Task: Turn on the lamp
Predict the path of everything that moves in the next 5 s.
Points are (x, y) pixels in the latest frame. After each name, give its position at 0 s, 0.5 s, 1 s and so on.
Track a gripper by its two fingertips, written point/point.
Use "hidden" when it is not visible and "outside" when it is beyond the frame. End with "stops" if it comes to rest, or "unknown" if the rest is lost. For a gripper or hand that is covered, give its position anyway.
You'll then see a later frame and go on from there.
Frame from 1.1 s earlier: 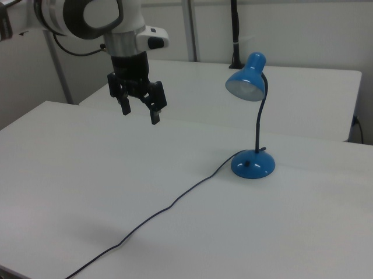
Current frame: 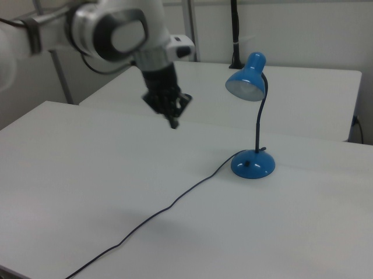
gripper: (178, 127)/(177, 127) (227, 150)/(227, 150) (246, 158)/(245, 158) (250, 156)/(249, 156) (249, 157)/(249, 157) (249, 158)/(248, 158) (249, 159)/(248, 159) (249, 159)/(249, 159) (249, 159)/(249, 159) (252, 151)/(252, 151) (252, 154)/(251, 154)

